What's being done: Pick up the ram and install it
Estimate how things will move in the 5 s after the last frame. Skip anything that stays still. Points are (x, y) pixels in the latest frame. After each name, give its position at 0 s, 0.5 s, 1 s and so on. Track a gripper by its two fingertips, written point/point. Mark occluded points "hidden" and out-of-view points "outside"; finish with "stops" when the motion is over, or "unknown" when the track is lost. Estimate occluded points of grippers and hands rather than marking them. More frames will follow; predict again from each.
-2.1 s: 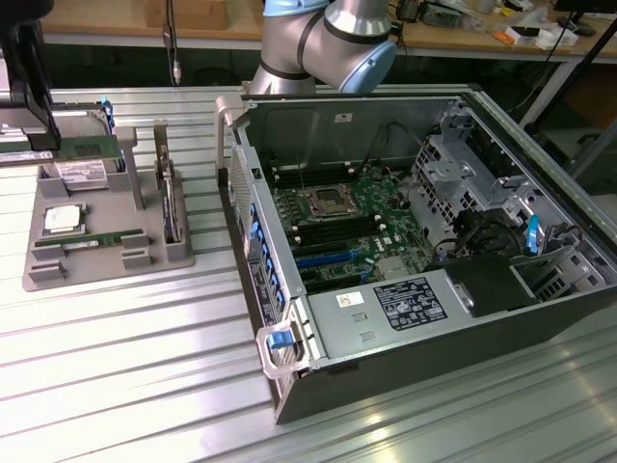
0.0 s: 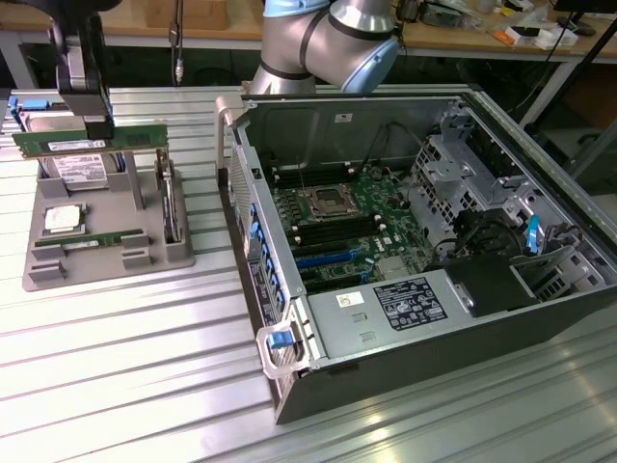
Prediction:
green RAM stick: (92, 141) (114, 139) (132, 139) (148, 138) (167, 137) (185, 136) (201, 136) (214, 135) (224, 134) (235, 134) (247, 133)
gripper: (105, 134)/(105, 136) (122, 133)/(122, 135) (145, 132)/(145, 133) (162, 131)/(162, 133) (179, 130)/(179, 132) (196, 129)/(197, 131) (212, 129)/(212, 130) (222, 128)/(222, 129) (234, 127)/(234, 129) (245, 127)/(246, 128) (256, 126)/(256, 128)

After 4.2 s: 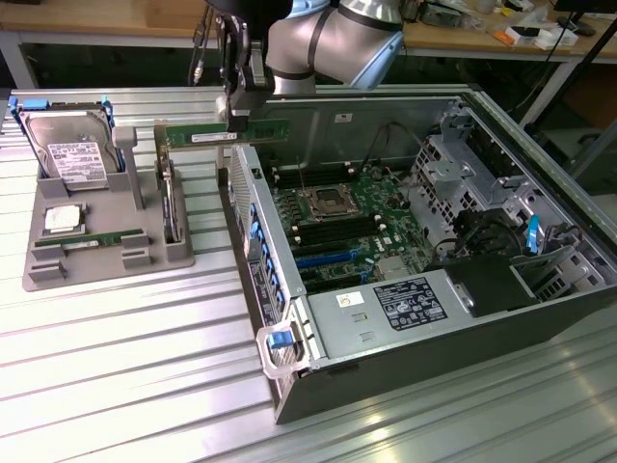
green RAM stick: (228, 134) (240, 134) (251, 133) (263, 132) (271, 132) (280, 131) (286, 130) (295, 130) (307, 130) (319, 129) (329, 129)
gripper: (238, 127)/(239, 129) (250, 127)/(251, 128) (260, 126)/(261, 127) (269, 126)/(270, 127) (279, 125)/(279, 126) (288, 125)/(289, 126) (294, 124)/(294, 126) (303, 124)/(303, 125) (315, 123)/(315, 125) (329, 123)/(329, 124) (339, 122)/(340, 123)

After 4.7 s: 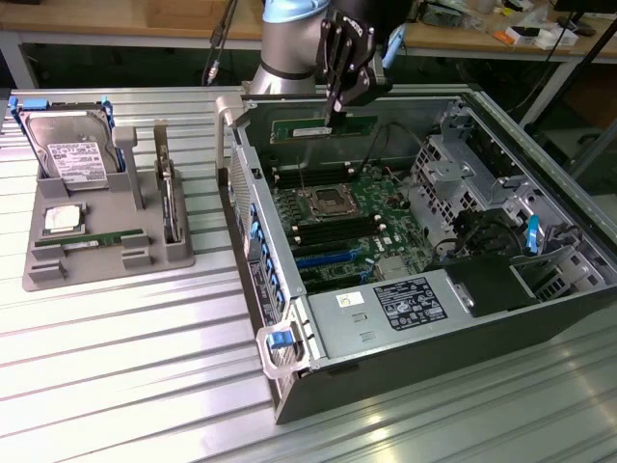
green RAM stick: (324, 129) (333, 129) (341, 128) (351, 128) (360, 127) (370, 127) (379, 126) (386, 126) (394, 125) stops
gripper: (332, 123)/(333, 124) (341, 122)/(342, 123) (349, 122)/(350, 123) (359, 121)/(360, 122) (370, 121)/(371, 122) (378, 120)/(379, 121) (389, 120)/(389, 121) (397, 119)/(398, 120) (404, 119)/(404, 120) stops

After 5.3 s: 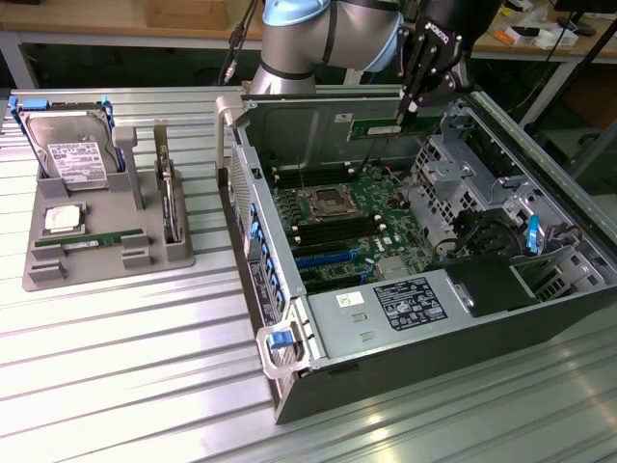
green RAM stick: (395, 128) (394, 132) (393, 135) (391, 138) (390, 141) (389, 145) (387, 148) (385, 152) (384, 155) (383, 157) (382, 160)
gripper: (403, 121)/(404, 122) (402, 124)/(402, 125) (400, 129)/(400, 130) (398, 133)/(399, 134) (397, 136)/(397, 137) (395, 139)/(396, 140) (394, 143)/(395, 144) (392, 146)/(393, 147) (392, 148)/(392, 149) (390, 151)/(391, 152) (389, 154)/(389, 155)

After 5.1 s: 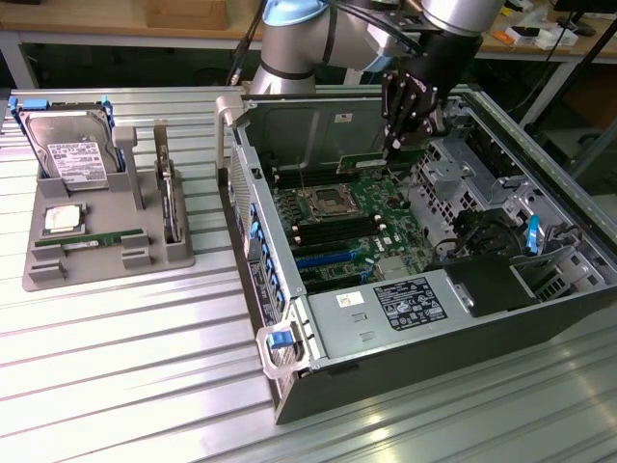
green RAM stick: (382, 161) (381, 164) (379, 168) (378, 171) (377, 173) (376, 176) (375, 178) (374, 181) (373, 183) stops
gripper: (388, 155)/(389, 156) (387, 159)/(387, 160) (385, 162)/(386, 163) (384, 165)/(385, 166) (383, 167)/(384, 168) (382, 170)/(383, 171) (381, 172)/(382, 174) (380, 175)/(381, 176) (379, 177)/(380, 178) stops

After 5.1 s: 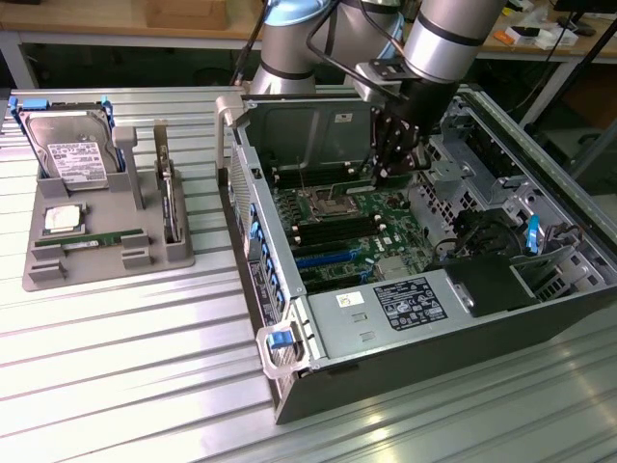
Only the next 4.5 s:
green RAM stick: (371, 187) (370, 190) (369, 191) (368, 193) (368, 196) (366, 198) (364, 201) (360, 209) (353, 215) (349, 218)
gripper: (377, 182)/(377, 183) (376, 184)/(377, 185) (375, 185)/(376, 186) (374, 187)/(375, 188) (373, 190)/(374, 191) (373, 192)/(373, 193) (370, 194)/(371, 196) (366, 205)/(367, 206) (359, 209)/(360, 210) (355, 213)/(355, 214)

